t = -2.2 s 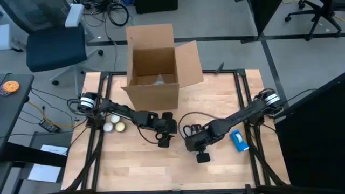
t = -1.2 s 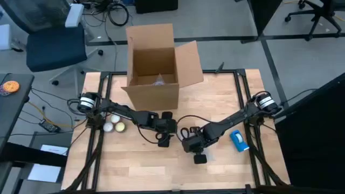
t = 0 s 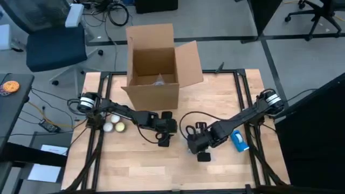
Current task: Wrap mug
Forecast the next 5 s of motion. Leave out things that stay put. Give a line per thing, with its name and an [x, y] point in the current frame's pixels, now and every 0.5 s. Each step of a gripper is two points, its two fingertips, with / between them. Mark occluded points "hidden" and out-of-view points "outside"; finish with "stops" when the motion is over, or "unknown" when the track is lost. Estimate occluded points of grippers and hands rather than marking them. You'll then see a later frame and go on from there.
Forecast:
bubble-wrapped mug: [199, 147] [199, 147] [199, 147] [199, 147] [199, 146] [198, 145] [198, 145] [198, 144] [197, 142] [196, 141] [194, 133]
right gripper: [200, 141]/[201, 143] [198, 143]/[198, 146] [199, 141]/[199, 143] [198, 143]/[198, 147] [201, 141]/[201, 147] [203, 139]/[203, 148] [202, 140]/[204, 154] [200, 138]/[199, 153] [197, 137]/[197, 150] [195, 136]/[196, 147] [192, 129]/[194, 140]

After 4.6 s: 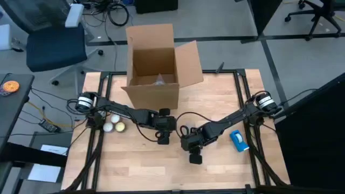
bubble-wrapped mug: [196, 140] [193, 131] [181, 112] [176, 67] [175, 42] [168, 48] [160, 58] [159, 60] [163, 66] [166, 68] [168, 69]
cardboard box: [157, 70] [157, 70] [157, 70] [157, 70] [157, 70] [157, 70] [157, 70] [157, 70] [157, 71] [160, 73] [162, 75]
small bubble-wrapped bundle: [159, 86] [159, 86] [159, 86] [159, 86] [159, 86] [159, 86] [159, 88] [159, 88] [160, 89] [161, 91] [163, 94]
left gripper: [173, 123]/[171, 132] [171, 123]/[169, 131] [171, 123]/[169, 131] [173, 123]/[171, 131] [175, 123]/[174, 132] [180, 123]/[180, 132] [194, 122]/[195, 130] [199, 118]/[201, 126] [199, 118]/[201, 126] [189, 131]/[189, 141] [179, 145]/[178, 155]
right gripper: [195, 136]/[196, 147] [191, 128]/[194, 138] [181, 117]/[184, 130] [176, 75]/[176, 89] [172, 45]/[168, 56] [166, 51]/[162, 61] [158, 63]/[156, 73] [157, 64]/[155, 73] [162, 71]/[161, 80] [164, 72]/[163, 82] [166, 74]/[165, 83]

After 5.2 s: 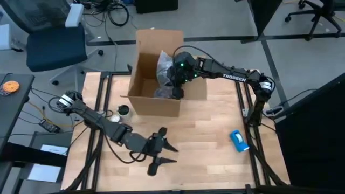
bubble-wrapped mug: [168, 71] [170, 75] [172, 79] [170, 84] [169, 88] [171, 92] [173, 96] [173, 98] stops
cardboard box: [162, 77] [168, 82] [173, 86] [173, 86] [173, 87] [177, 89] [180, 91] [181, 92] stops
small bubble-wrapped bundle: [163, 95] [168, 101] [172, 106] [172, 106] [173, 106] [175, 109] [177, 111] [179, 113] stops
left gripper: [178, 151]/[177, 161] [159, 161]/[155, 172] [143, 166]/[138, 177] [142, 149]/[138, 160] [145, 130]/[144, 141] [149, 122]/[150, 132] [150, 122]/[150, 133] [147, 123]/[147, 134] [145, 123]/[145, 135] [146, 123]/[146, 135] [135, 116]/[135, 128]
right gripper: [166, 75]/[164, 85] [169, 80]/[168, 89] [171, 84]/[170, 93] [168, 88]/[167, 97] [166, 90]/[165, 99] [168, 92]/[166, 101] [181, 93]/[179, 102] [200, 94]/[199, 101] [219, 94]/[218, 100] [232, 110]/[233, 112] [224, 125]/[224, 126]

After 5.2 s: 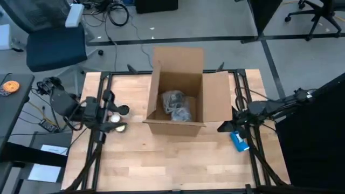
left gripper: [128, 112]/[127, 123] [128, 108]/[127, 116] [128, 112]/[128, 120] [129, 114]/[129, 120] [129, 118]/[129, 121] [128, 122]/[128, 123] stops
right gripper: [217, 129]/[218, 131] [215, 122]/[215, 124] [217, 116]/[217, 117] [218, 116]/[218, 117] [218, 115]/[218, 116] stops

